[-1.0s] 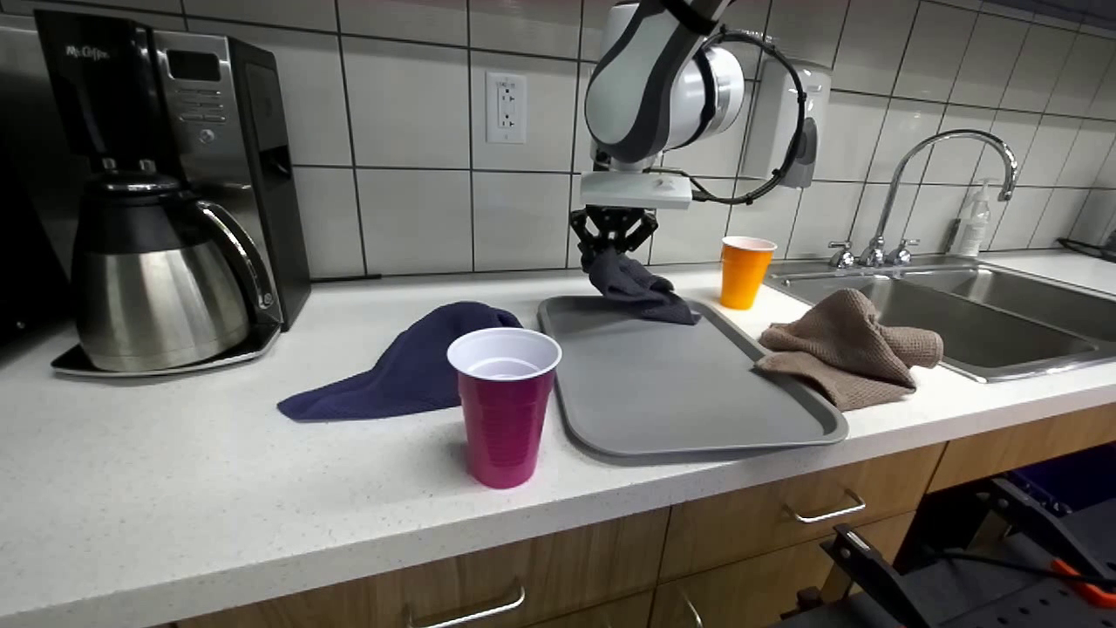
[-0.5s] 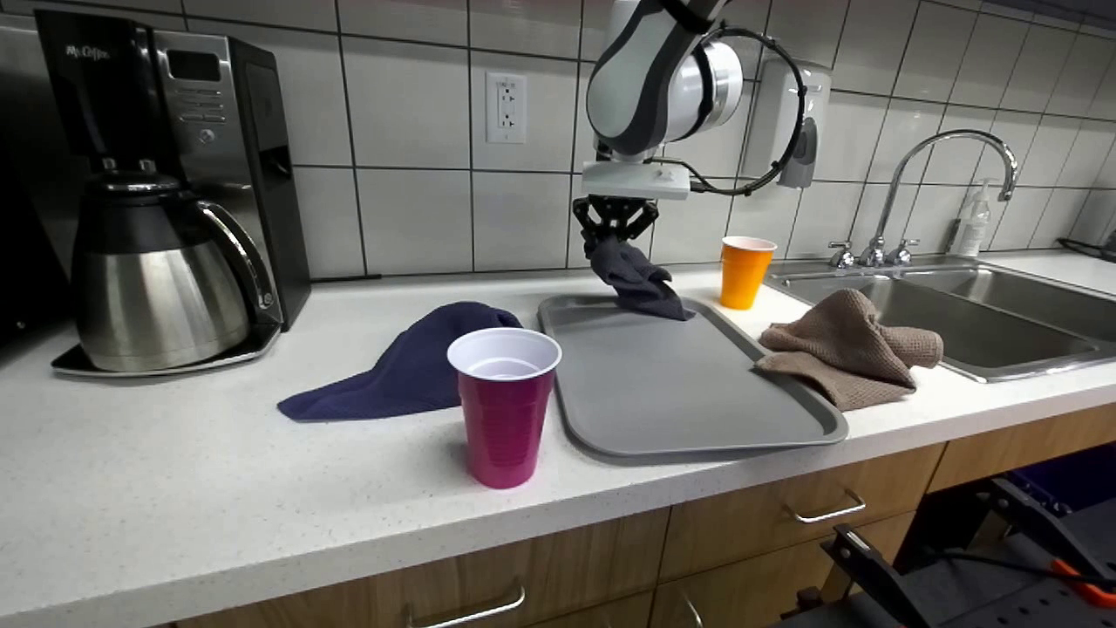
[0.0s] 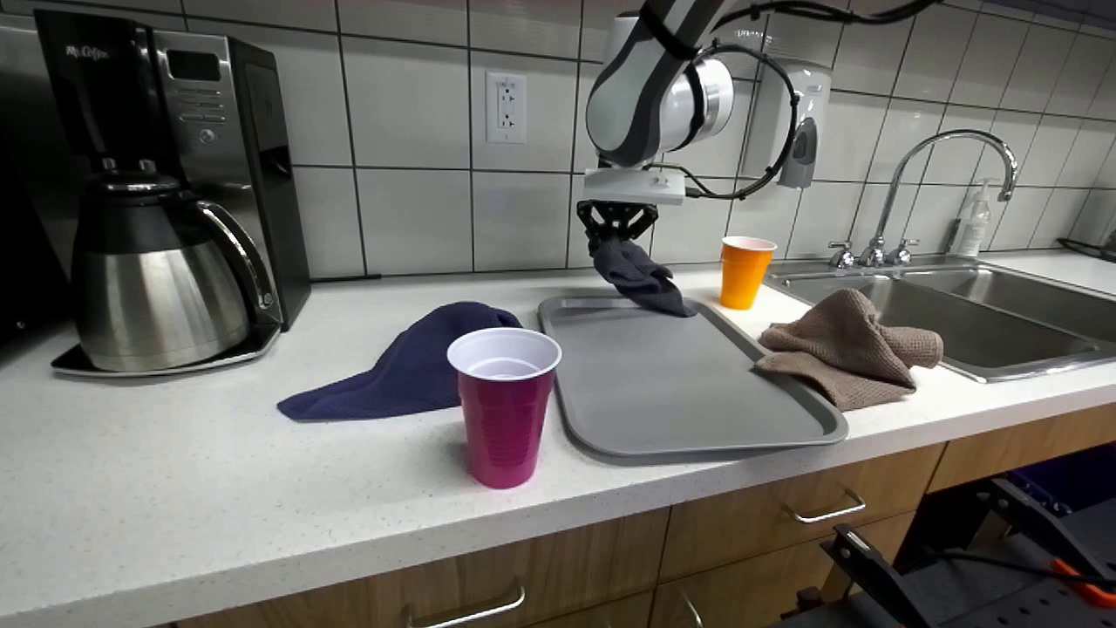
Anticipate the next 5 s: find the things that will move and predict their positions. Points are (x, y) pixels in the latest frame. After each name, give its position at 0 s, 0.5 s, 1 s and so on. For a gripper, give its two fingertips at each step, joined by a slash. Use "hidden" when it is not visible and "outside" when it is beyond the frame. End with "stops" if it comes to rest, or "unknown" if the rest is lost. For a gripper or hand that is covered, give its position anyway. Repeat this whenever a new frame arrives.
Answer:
gripper: (614, 255)/(607, 255) (612, 256)/(605, 256) (611, 261)/(604, 261) (608, 271)/(602, 271) (609, 278)/(602, 278) (621, 275)/(589, 274) (623, 269)/(578, 268) (618, 266)/(572, 266) (620, 265)/(571, 265) (630, 263)/(579, 263) (647, 264)/(593, 264)

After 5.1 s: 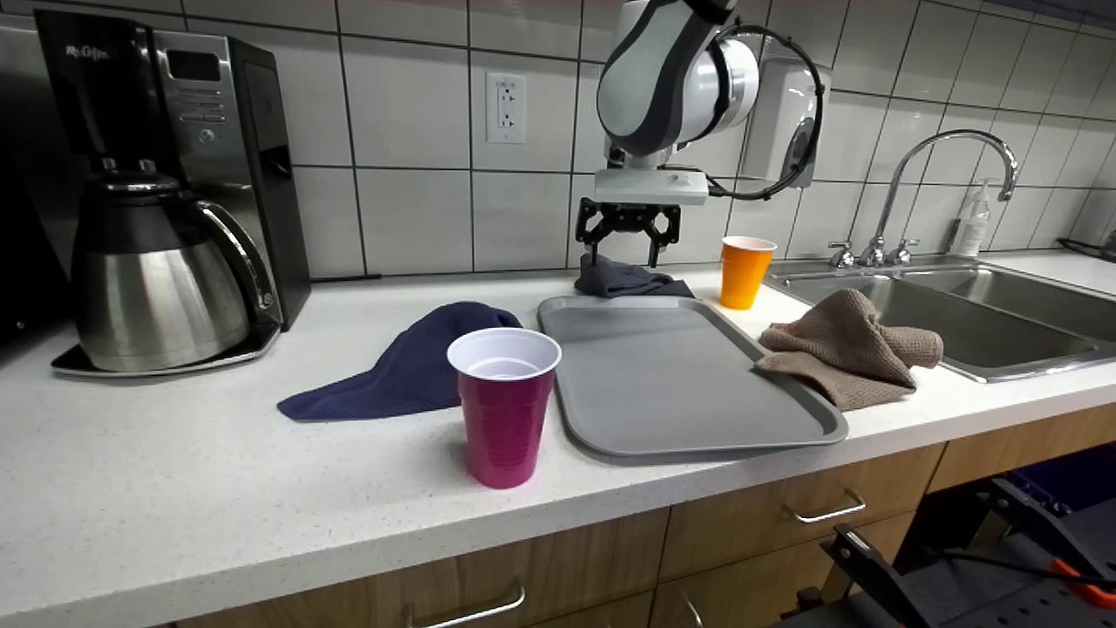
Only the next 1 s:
gripper: (649, 263)/(595, 264) (669, 263)/(612, 266) (689, 266)/(628, 269)

